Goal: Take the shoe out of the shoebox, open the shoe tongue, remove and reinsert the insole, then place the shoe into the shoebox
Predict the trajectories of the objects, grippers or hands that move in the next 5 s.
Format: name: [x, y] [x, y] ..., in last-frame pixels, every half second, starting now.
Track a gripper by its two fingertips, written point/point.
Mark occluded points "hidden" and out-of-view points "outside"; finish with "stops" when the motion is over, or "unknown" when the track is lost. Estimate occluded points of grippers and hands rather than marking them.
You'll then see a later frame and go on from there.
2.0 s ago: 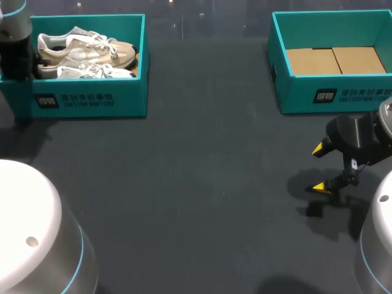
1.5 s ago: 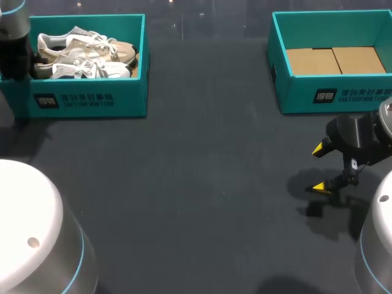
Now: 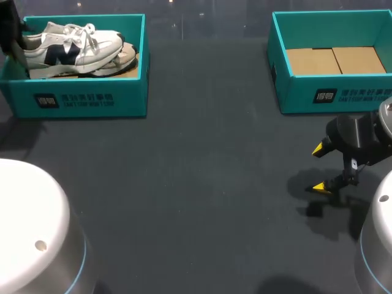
white and navy sneaker: [69, 53] [65, 33] [62, 20] [60, 10] [78, 37] [81, 42] [104, 72] [128, 103] [162, 155] [173, 165] [195, 186]
robot's left gripper: [21, 59]/[16, 59] [10, 37]/[5, 37] [7, 28]/[1, 28] outside [17, 39]/[10, 39] [18, 44]/[11, 43] [52, 86]/[45, 85] [59, 99]/[52, 98] [93, 148]/[87, 147] [102, 153]/[95, 152] [124, 173]/[118, 172]

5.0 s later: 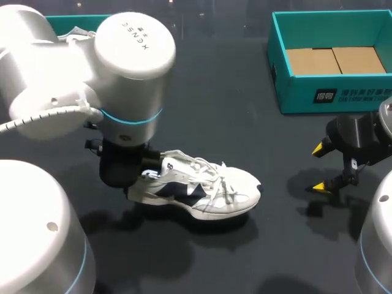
white and navy sneaker: [195, 186] [204, 183] [213, 179] [221, 187] stops
robot's left gripper: [124, 173]/[118, 172] [135, 173]/[129, 172] [150, 174]/[144, 174] [162, 182]/[157, 181] [164, 185]/[158, 184] [174, 183]/[154, 182] [180, 171]/[143, 176] [159, 165]/[122, 176] [146, 163]/[113, 183] [136, 162]/[115, 192] [122, 164]/[113, 196]

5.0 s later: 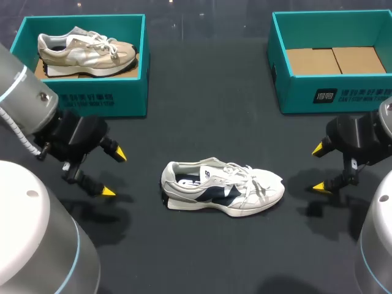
robot's left gripper: [122, 164]/[113, 196] [118, 168]/[113, 200] [128, 171]/[126, 204] [124, 171]/[122, 203] [116, 173]/[114, 203] [132, 171]/[129, 200] [140, 172]/[137, 201] [155, 172]/[153, 201] [163, 172]/[161, 201] [168, 172]/[166, 200] [174, 171]/[171, 200]

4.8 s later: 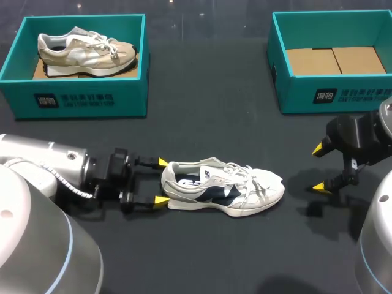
robot's left gripper: [171, 171]/[169, 200] [178, 171]/[175, 199] [185, 173]/[182, 201] [189, 175]/[187, 204] [193, 177]/[190, 202] stops
robot's right gripper: [316, 189]/[315, 158] [316, 189]/[315, 158] [316, 189]/[315, 158] [316, 189]/[315, 158] [316, 189]/[315, 158] [316, 189]/[315, 158] [306, 184]/[311, 155] [283, 181]/[303, 155] [259, 175]/[294, 157] [253, 169]/[294, 163] [236, 171]/[275, 167]

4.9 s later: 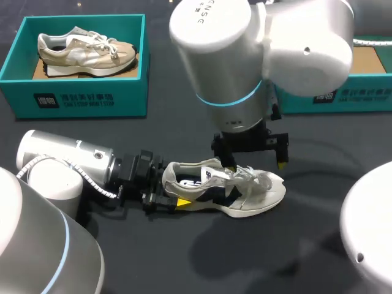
robot's right gripper: [236, 169]/[276, 166] [223, 174]/[263, 169] [205, 177]/[243, 170] [196, 177]/[232, 170] [193, 179]/[228, 171] [198, 178]/[231, 167] [203, 181]/[234, 167] [219, 179]/[245, 162] [226, 178]/[241, 165] [224, 183]/[244, 169] [227, 180]/[245, 169]

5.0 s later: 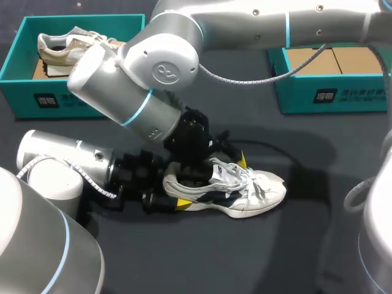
robot's right gripper: [227, 180]/[245, 169] [233, 177]/[243, 171] [248, 171]/[249, 170] [260, 169]/[261, 169] [260, 171]/[262, 171] [262, 180]/[263, 180] [270, 184]/[275, 185] [281, 182]/[295, 184] [283, 170]/[296, 172] [285, 157]/[291, 157] [258, 144]/[258, 144]

